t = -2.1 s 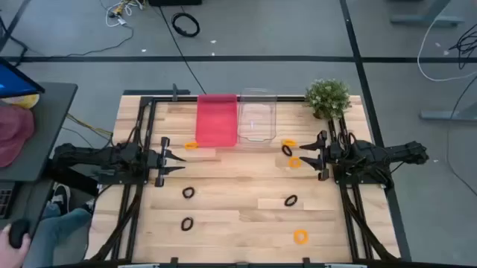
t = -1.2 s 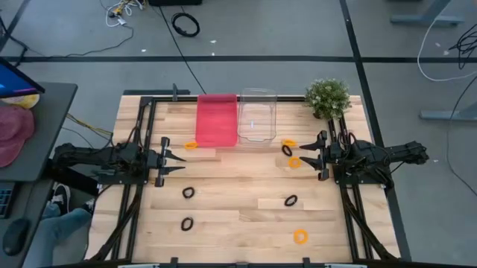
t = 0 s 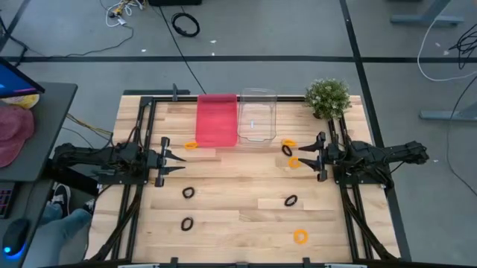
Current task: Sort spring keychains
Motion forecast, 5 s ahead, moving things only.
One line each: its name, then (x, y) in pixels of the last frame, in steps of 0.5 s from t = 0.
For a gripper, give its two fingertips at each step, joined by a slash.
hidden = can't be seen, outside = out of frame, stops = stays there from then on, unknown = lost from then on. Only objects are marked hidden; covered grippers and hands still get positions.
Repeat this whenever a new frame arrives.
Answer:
robot's right gripper: (298, 159)/(298, 149) (300, 157)/(300, 147) (386, 119)/(383, 109) (387, 119)/(382, 109) (361, 120)/(357, 108) (315, 132)/(314, 118) (292, 142)/(293, 128) (290, 152)/(289, 138) (280, 136)/(282, 124) (280, 132)/(284, 123) (284, 130)/(290, 122)

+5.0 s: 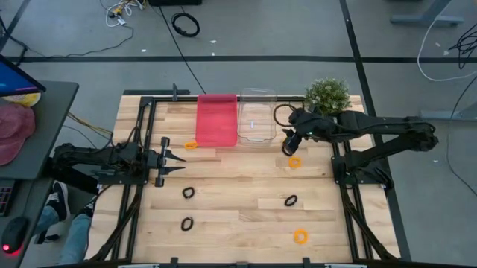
orange spring keychain: hidden hidden hidden hidden (288, 142) (288, 142) (288, 142) (288, 142) (289, 138) (283, 124) (272, 114)
robot's right gripper: (284, 130)/(290, 122) (288, 125)/(296, 119) (291, 130)/(298, 125) (291, 137)/(298, 133) (291, 140)/(298, 136) (289, 142)/(296, 139) (291, 143)/(298, 140) (296, 141)/(296, 141) (298, 138)/(298, 138) (292, 122)/(292, 122) (272, 114)/(273, 114)

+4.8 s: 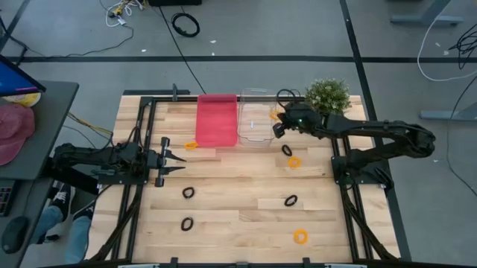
orange spring keychain: (274, 115) (268, 113) (262, 112) (260, 114) (258, 126) stops
robot's right gripper: (278, 115)/(278, 115) (271, 112)/(271, 112) (265, 112)/(265, 111) (262, 113)/(263, 113) (261, 115)/(264, 112) (260, 118)/(265, 113) (262, 134)/(264, 125) (280, 144)/(283, 135) (292, 155)/(296, 149) (292, 157)/(296, 153) (291, 157)/(295, 153)

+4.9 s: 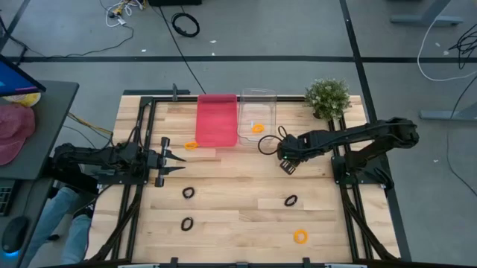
orange spring keychain: hidden (294, 162) (294, 162) (282, 165) (269, 156) (261, 136) (257, 122) (257, 118) (258, 115) (255, 121) (254, 123)
robot's right gripper: (292, 157)/(296, 153) (297, 162)/(300, 158) (302, 161)/(302, 160) (287, 167)/(287, 167) (259, 156)/(259, 156) (253, 130)/(253, 130) (260, 111)/(260, 111) (264, 112)/(264, 112) (261, 113)/(263, 111) (259, 117)/(265, 111) (259, 122)/(265, 115)

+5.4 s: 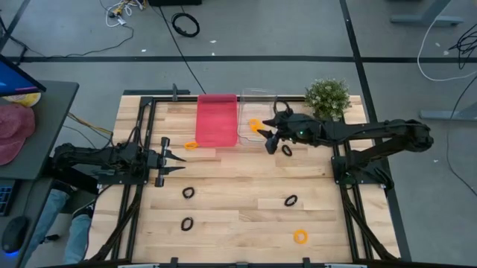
orange spring keychain: (300, 237) (300, 237) (300, 237) (300, 237) (300, 237) (300, 237) (300, 237) (301, 236) (301, 235) (297, 228) (274, 195)
robot's right gripper: (258, 131)/(263, 123) (261, 160)/(264, 151) (266, 184)/(268, 174) (273, 200)/(272, 189) (276, 210)/(275, 199) (280, 218)/(279, 208) (297, 227)/(296, 219) (304, 234)/(302, 226) (303, 229)/(302, 223) (301, 232)/(301, 232) (263, 206)/(263, 206)

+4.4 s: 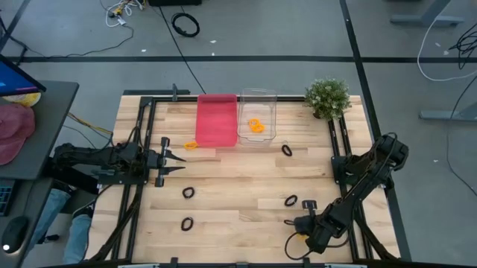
orange spring keychain: (302, 234) (279, 201) (256, 168) (238, 139) (242, 130) (246, 120) (249, 114) (247, 123) (244, 132) stops
robot's right gripper: (303, 229)/(303, 229) (271, 215)/(271, 215) (244, 170)/(244, 170) (242, 130)/(242, 129) (249, 114)/(249, 114) (252, 111)/(252, 111) (253, 108)/(253, 108) (253, 109)/(256, 106) (249, 107)/(255, 100) (248, 119)/(253, 110) (275, 133)/(275, 122)

